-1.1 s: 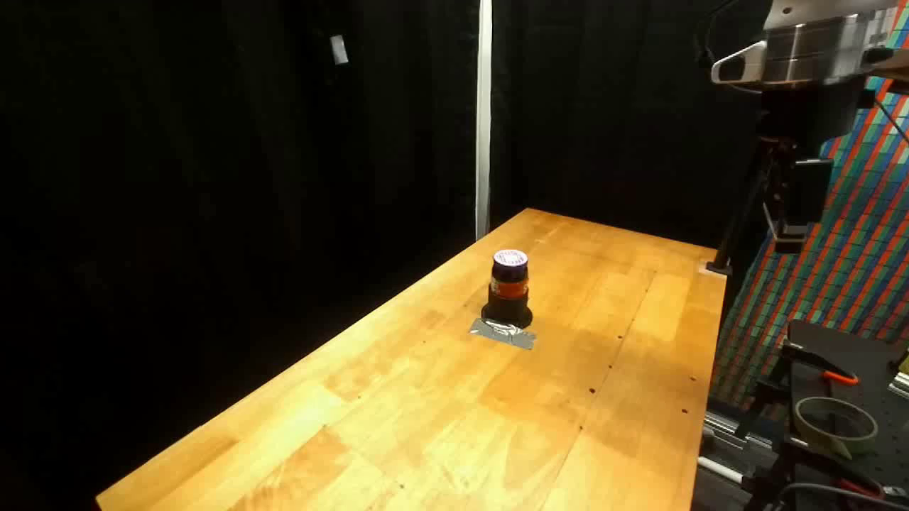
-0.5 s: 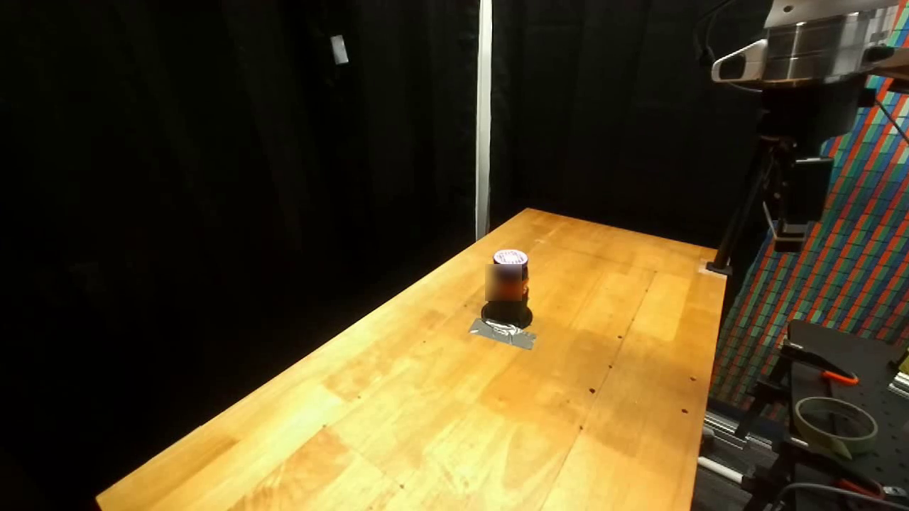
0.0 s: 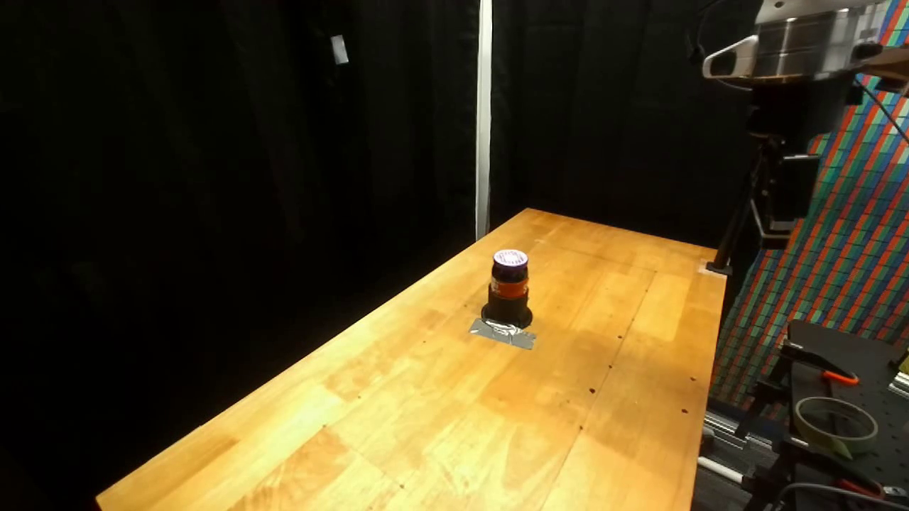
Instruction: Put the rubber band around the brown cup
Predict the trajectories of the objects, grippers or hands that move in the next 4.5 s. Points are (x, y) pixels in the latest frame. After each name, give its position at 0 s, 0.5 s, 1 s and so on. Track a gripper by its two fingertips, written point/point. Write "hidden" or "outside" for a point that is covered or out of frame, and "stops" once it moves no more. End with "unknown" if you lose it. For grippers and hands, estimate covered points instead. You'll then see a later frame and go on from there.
thin rubber band: (773, 237) (613, 212) (531, 224) (503, 242) (501, 253) (504, 261) (515, 268) (522, 273) (519, 277) (511, 279)
gripper: (758, 215)/(769, 245) (618, 201)/(611, 221) (537, 217)/(519, 233) (513, 239)/(492, 255) (510, 248)/(488, 265) (513, 257)/(492, 274) (528, 261)/(507, 277) (552, 277)/(533, 293) (551, 289)/(542, 297) (544, 279)/(543, 279)

